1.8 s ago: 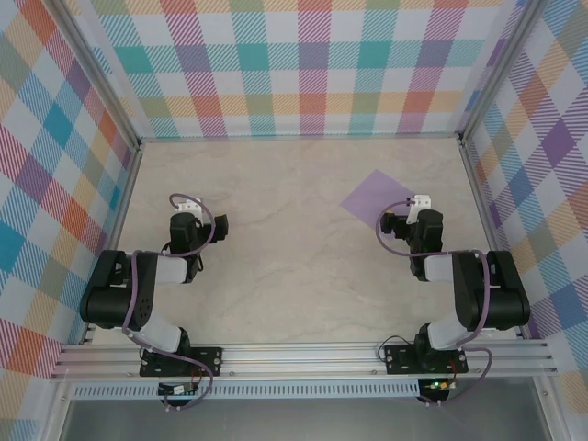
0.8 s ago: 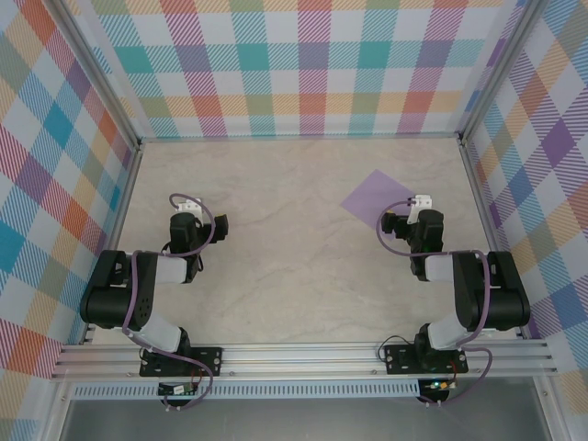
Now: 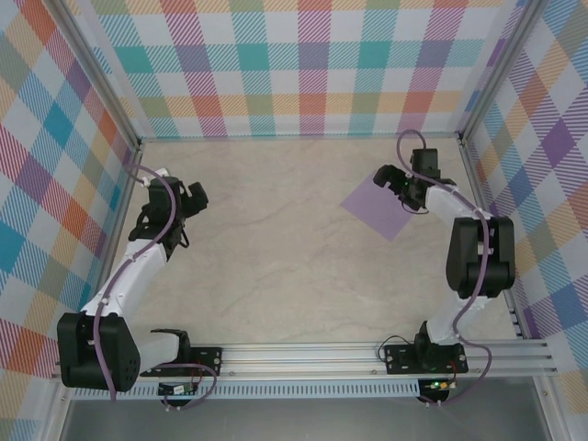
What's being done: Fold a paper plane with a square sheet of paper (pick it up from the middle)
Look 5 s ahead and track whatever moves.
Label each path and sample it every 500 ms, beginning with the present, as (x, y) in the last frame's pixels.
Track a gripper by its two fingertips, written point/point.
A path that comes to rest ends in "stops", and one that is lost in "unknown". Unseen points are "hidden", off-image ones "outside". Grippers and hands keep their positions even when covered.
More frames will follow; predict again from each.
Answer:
purple square sheet of paper: (383, 204) (368, 221) (353, 238) (338, 255) (338, 255) (330, 279) (331, 281) (331, 281) (331, 281) (330, 279) (328, 273)
robot's left gripper: (162, 204)/(193, 190) (167, 217)/(198, 203) (169, 219)/(200, 206) (171, 222)/(202, 209) (179, 223)/(208, 208) (188, 227)/(217, 212) (195, 231)/(222, 216) (195, 234)/(222, 218) (195, 236)/(222, 221) (203, 240)/(228, 223) (209, 248)/(232, 229)
robot's right gripper: (380, 179)/(404, 195) (374, 190)/(395, 209) (355, 216)/(376, 238) (324, 238)/(353, 251) (305, 221)/(331, 231) (282, 261)/(310, 259) (319, 264)/(352, 269) (314, 272)/(346, 279) (314, 274)/(343, 281) (320, 276)/(343, 280) (314, 263)/(338, 260)

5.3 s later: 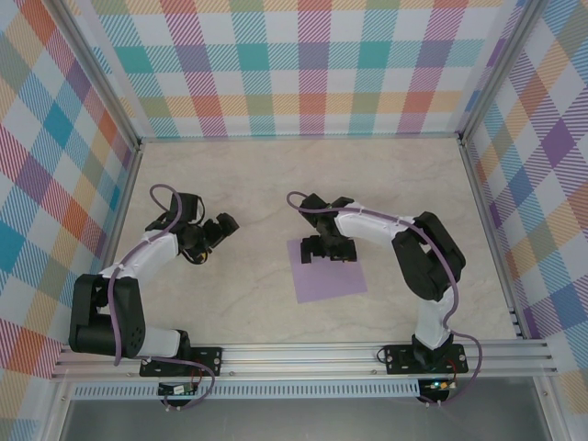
purple square sheet of paper: (326, 266) (320, 264) (314, 262) (308, 260) (311, 258) (316, 256) (326, 254) (322, 255) (307, 251) (307, 251) (310, 255)
robot's left gripper: (212, 250)/(235, 230) (214, 250)/(236, 230) (217, 251)/(239, 231) (231, 254)/(251, 234) (243, 254)/(264, 237) (257, 254)/(274, 241) (275, 256)/(289, 247) (289, 256)/(306, 243) (286, 257)/(297, 242) (294, 248)/(298, 240) (295, 247)/(295, 247)
robot's right gripper: (310, 261)/(342, 260) (313, 265)/(342, 263) (319, 264)/(338, 263) (295, 256)/(303, 258) (301, 247)/(307, 251) (311, 254)/(323, 260) (324, 251)/(342, 256) (317, 252)/(327, 257) (305, 248)/(313, 255) (305, 246)/(312, 253) (308, 251)/(319, 261)

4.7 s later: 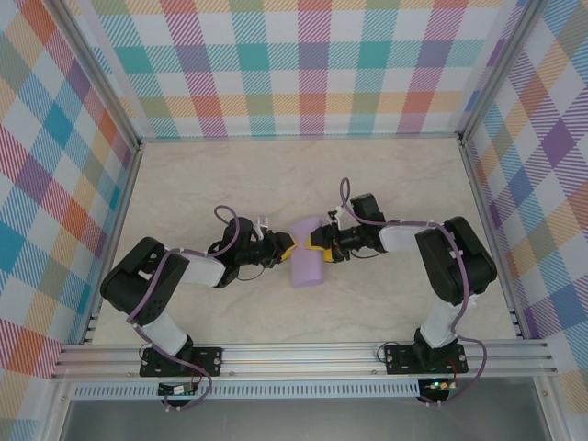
purple square sheet of paper: (307, 252) (313, 258) (319, 264) (323, 269) stops
robot's left gripper: (295, 246)/(297, 242) (297, 246)/(297, 246) (310, 250)/(310, 250) (313, 258)/(313, 258) (308, 261)/(312, 259) (296, 256)/(303, 251) (293, 254)/(301, 249) (298, 252)/(305, 248) (301, 255)/(307, 251) (313, 257)/(314, 257) (316, 261)/(316, 261)
robot's right gripper: (306, 246)/(313, 254) (311, 252)/(326, 264) (321, 254)/(340, 263) (325, 261)/(339, 267) (328, 264)/(340, 269) (330, 266)/(341, 270) stops

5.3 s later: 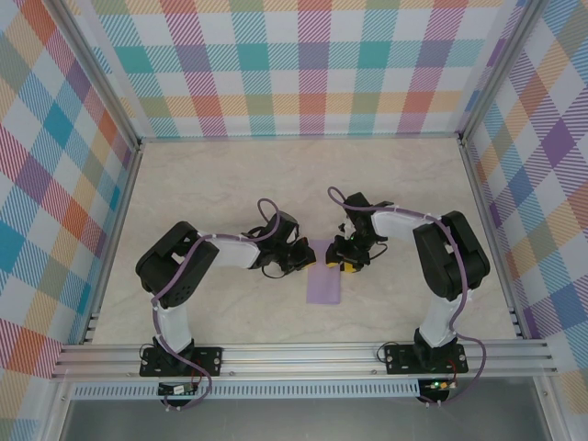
robot's right gripper: (329, 269)/(341, 273) (328, 267)/(341, 271) (337, 255)/(346, 257) (323, 261)/(323, 261) (329, 268)/(329, 268) (349, 273)/(349, 273) (330, 258)/(330, 258) (340, 257)/(340, 257) (333, 252)/(333, 252) (344, 241)/(344, 241) (334, 236)/(334, 236)

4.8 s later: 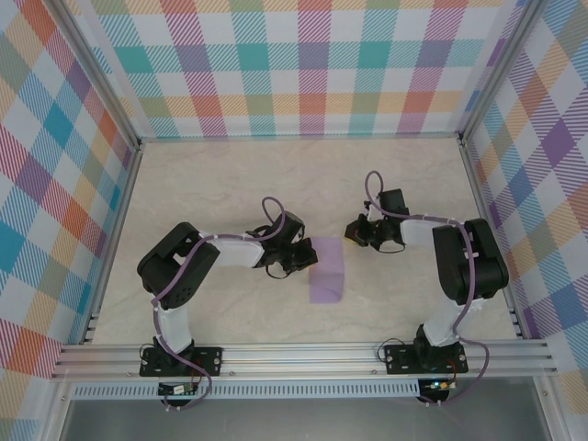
purple square sheet of paper: (327, 270) (327, 270) (327, 270) (326, 270) (324, 269) (313, 263) (307, 259) stops
robot's left gripper: (313, 266)/(313, 266) (313, 266)/(313, 266) (313, 265)/(313, 265) (313, 265)/(313, 265) (313, 264)/(313, 264) (299, 252)/(299, 252) stops
robot's right gripper: (344, 236)/(344, 236) (337, 236)/(337, 236) (340, 239)/(340, 239) (335, 279)/(335, 279) (343, 292)/(343, 292) (321, 257)/(321, 257) (312, 270)/(312, 270) (322, 290)/(322, 290) (308, 261)/(308, 261) (314, 281)/(314, 281) (326, 289)/(326, 289)

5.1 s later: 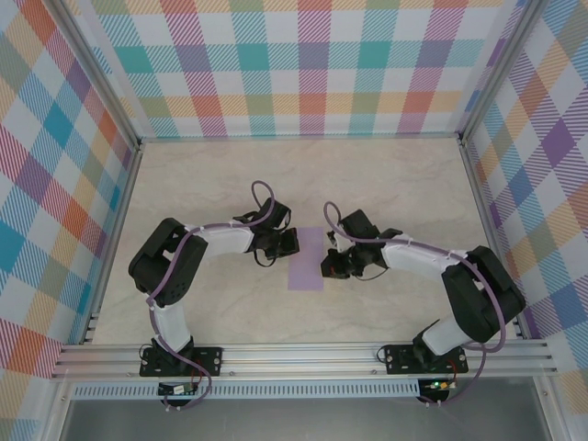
robot's left gripper: (295, 249)/(295, 249) (293, 243)/(297, 242) (307, 270)/(307, 270) (305, 276)/(305, 276) (305, 276)/(305, 276) (305, 277)/(305, 277) (277, 271)/(298, 264) (269, 285)/(296, 271) (277, 288)/(302, 275) (281, 289)/(305, 276) (282, 291)/(301, 281)
robot's right gripper: (323, 275)/(323, 275) (321, 251)/(321, 251) (312, 251)/(312, 251) (312, 251)/(312, 251) (313, 236)/(313, 236) (318, 218)/(318, 218) (315, 247)/(319, 248) (310, 244)/(312, 244) stops

